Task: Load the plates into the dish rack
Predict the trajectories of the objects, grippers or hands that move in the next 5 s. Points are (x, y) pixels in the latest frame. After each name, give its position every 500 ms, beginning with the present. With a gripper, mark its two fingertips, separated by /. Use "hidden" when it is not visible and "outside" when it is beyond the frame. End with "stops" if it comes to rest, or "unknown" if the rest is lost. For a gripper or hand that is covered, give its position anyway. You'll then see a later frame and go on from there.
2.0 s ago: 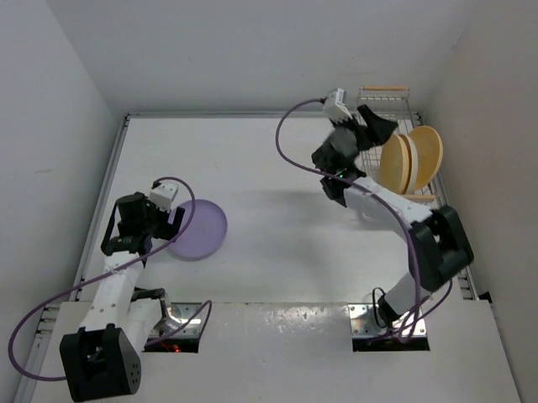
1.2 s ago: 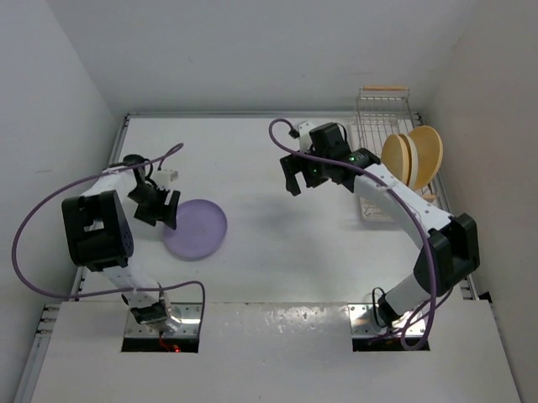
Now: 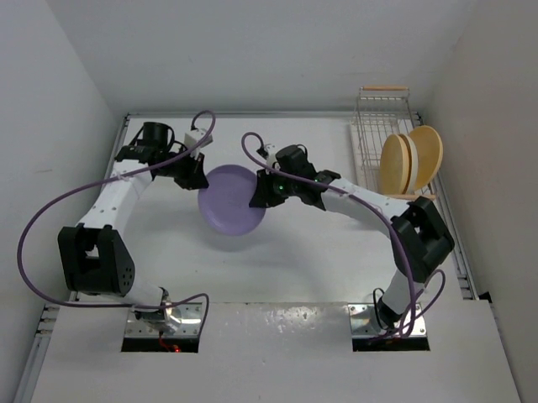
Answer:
purple plate: (232, 200) (308, 122) (377, 127) (377, 149) hidden hidden hidden hidden hidden hidden hidden
robot's left gripper: (209, 185)/(210, 185) (188, 177)/(207, 188) (185, 184)/(205, 193) (184, 185)/(204, 194) stops
robot's right gripper: (253, 202)/(255, 201) (322, 137)/(327, 136) (394, 146)/(399, 146) (393, 164)/(397, 164) (390, 169)/(394, 169) (390, 176)/(394, 176) (382, 182)/(396, 182) (383, 175)/(399, 174) (388, 172)/(398, 172) (392, 168)/(396, 167) (390, 169)/(394, 168)

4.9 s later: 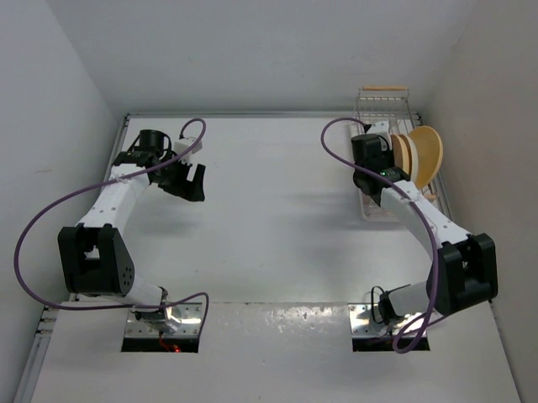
robot's right gripper: (391, 168)/(394, 168) (387, 172)/(395, 172) (385, 175)/(399, 173) (377, 169)/(398, 166) (389, 167)/(401, 166) (390, 168)/(401, 167) (388, 167)/(403, 166) (381, 167)/(398, 166) (384, 151)/(417, 153) (391, 198)/(428, 205) (390, 225)/(424, 236)

